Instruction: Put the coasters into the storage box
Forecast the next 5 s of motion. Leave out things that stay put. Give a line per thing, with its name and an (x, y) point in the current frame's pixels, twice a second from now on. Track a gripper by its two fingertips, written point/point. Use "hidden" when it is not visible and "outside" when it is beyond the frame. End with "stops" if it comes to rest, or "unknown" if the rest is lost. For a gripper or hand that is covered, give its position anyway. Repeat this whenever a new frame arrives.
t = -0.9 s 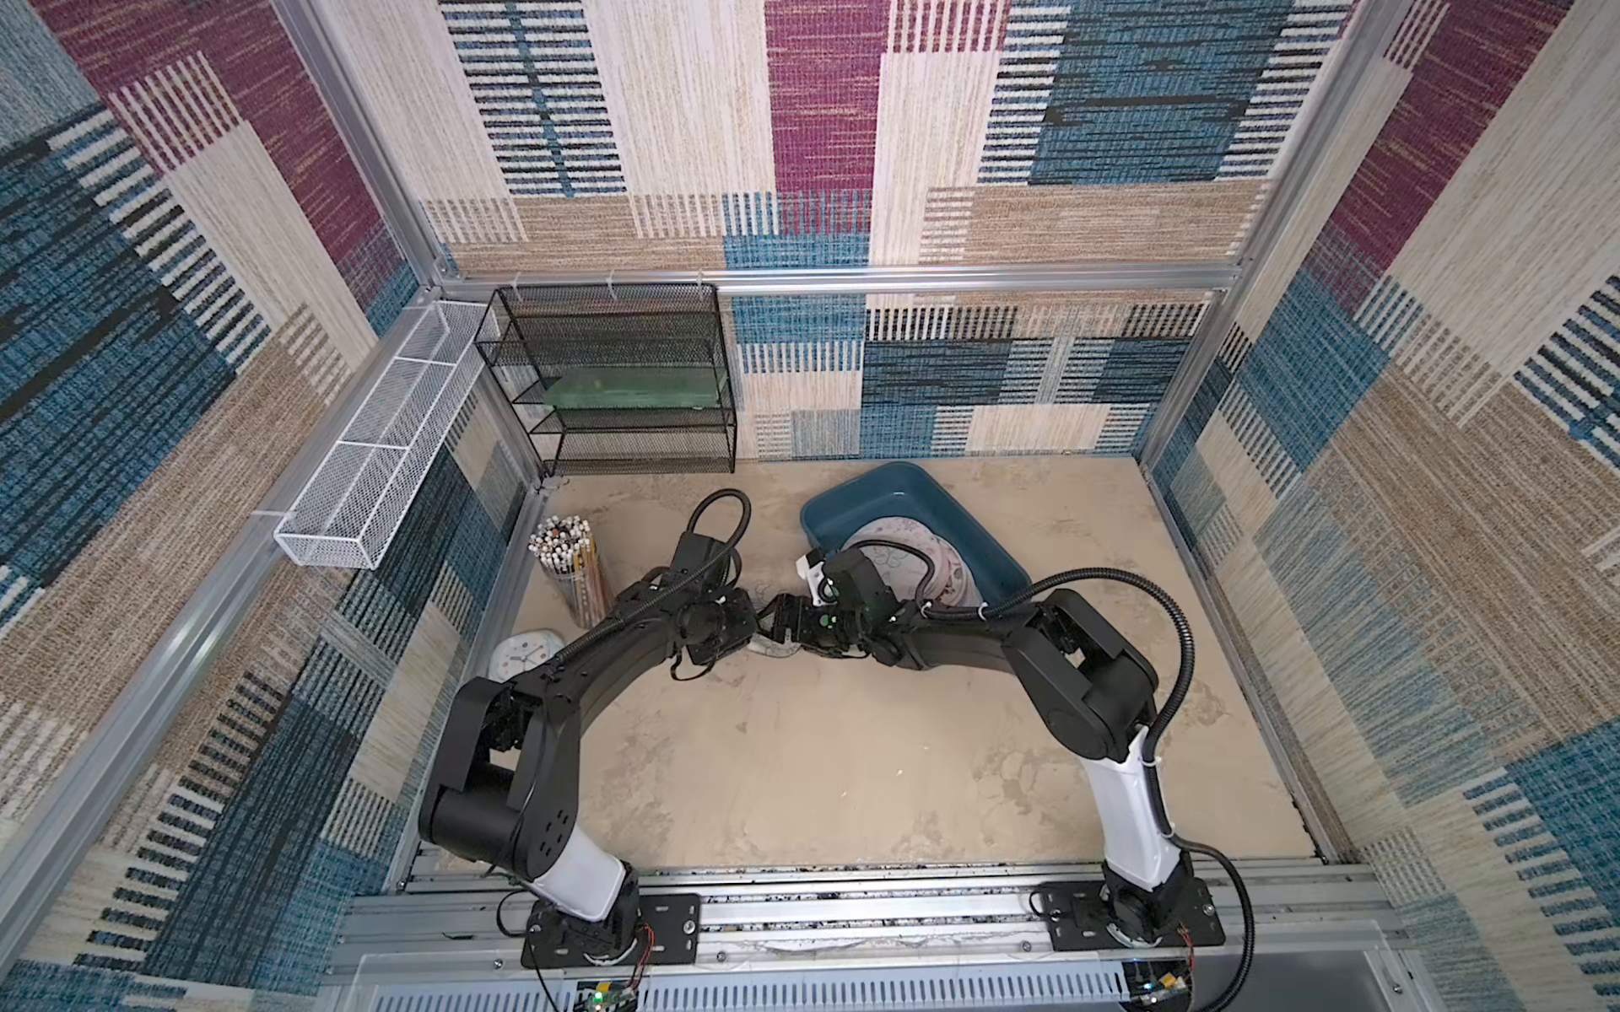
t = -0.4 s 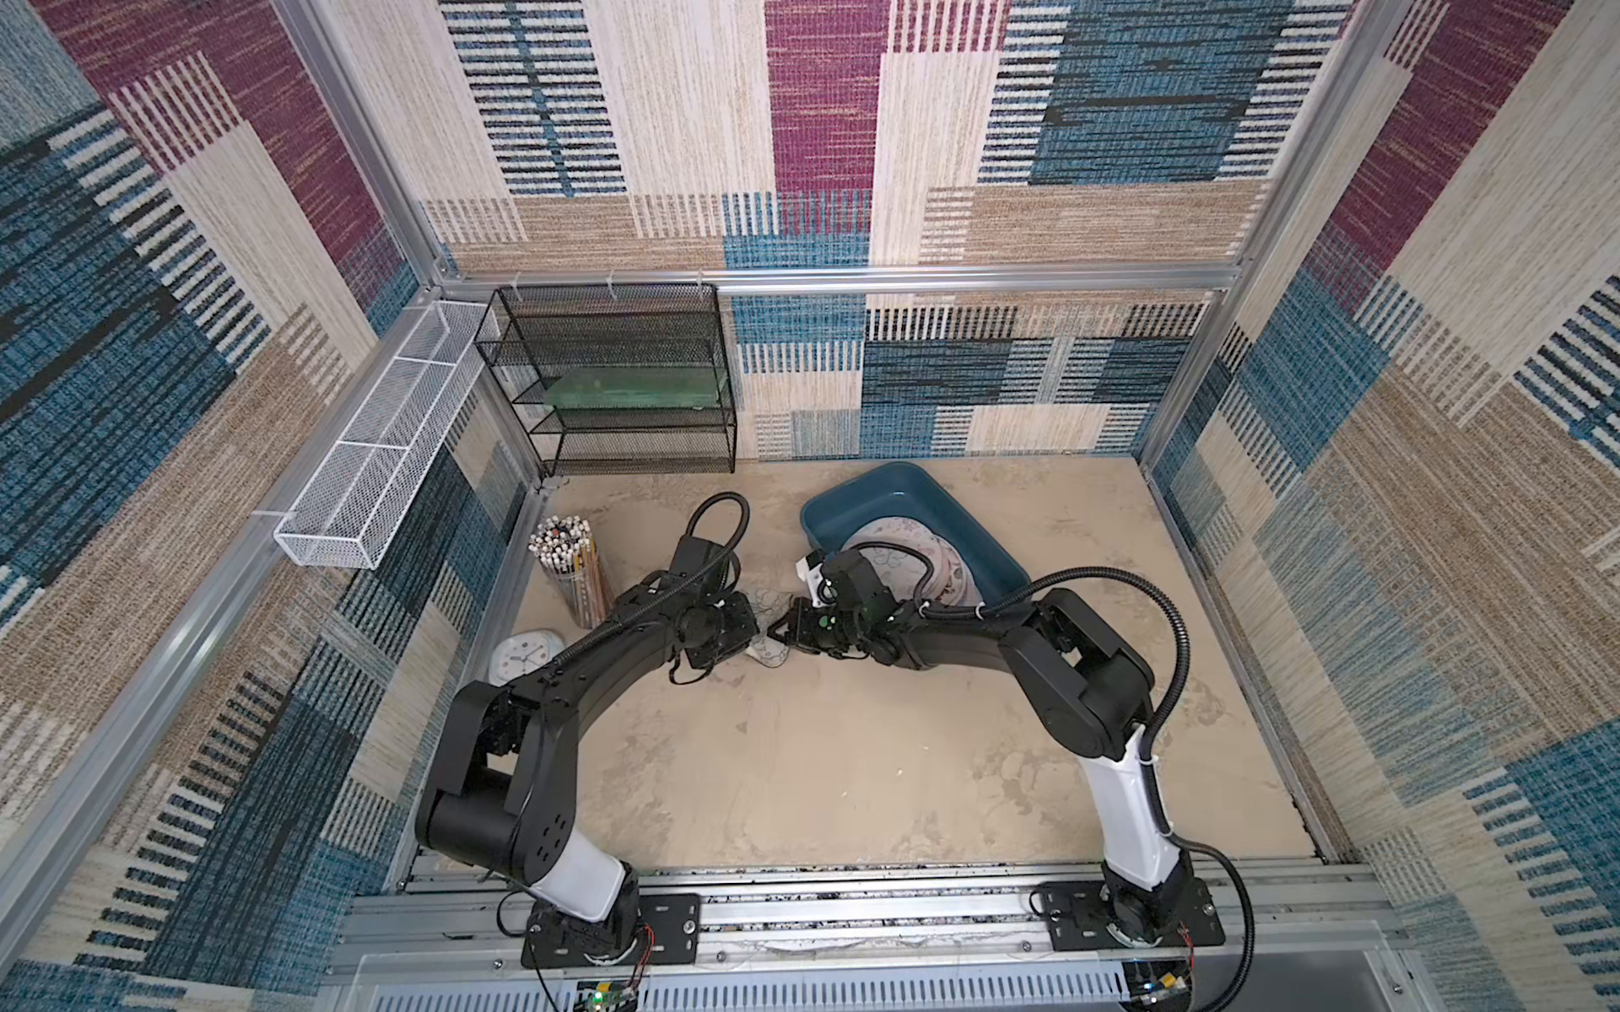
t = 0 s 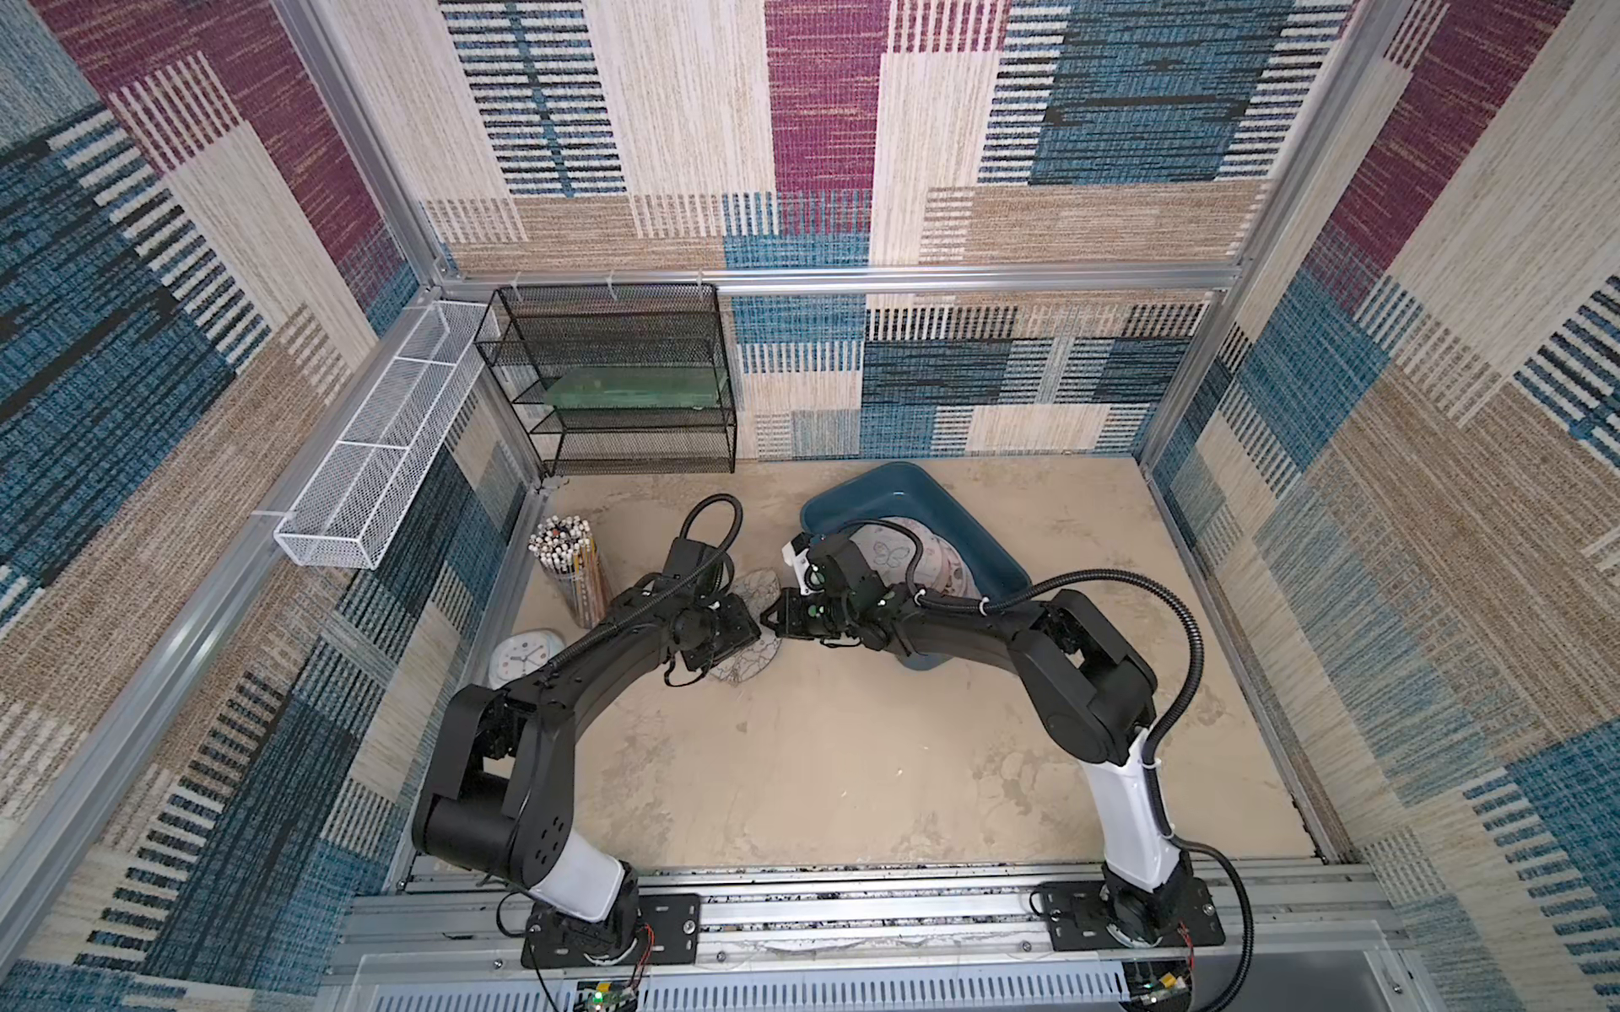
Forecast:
pale floral round coaster: (744, 638) (780, 595) (843, 511) (877, 541) (883, 551) stops
robot's left gripper: (732, 648)/(759, 632) (739, 624)/(769, 607) (739, 620)/(779, 599) (729, 615)/(774, 594) (721, 613)/(768, 593) (697, 620)/(754, 600) (635, 637)/(703, 624) (611, 636)/(680, 627) (619, 629)/(684, 631) (614, 618)/(678, 620) (599, 605)/(663, 600)
robot's right gripper: (761, 619)/(764, 619) (781, 564)/(785, 564) (847, 483)/(851, 483) (877, 506)/(880, 506) (903, 559)/(908, 560) (898, 556)/(947, 565) (991, 546)/(1051, 555) (1066, 578)/(1129, 596) (1070, 592)/(1133, 608) (1055, 581)/(1117, 589) (1053, 581)/(1115, 588)

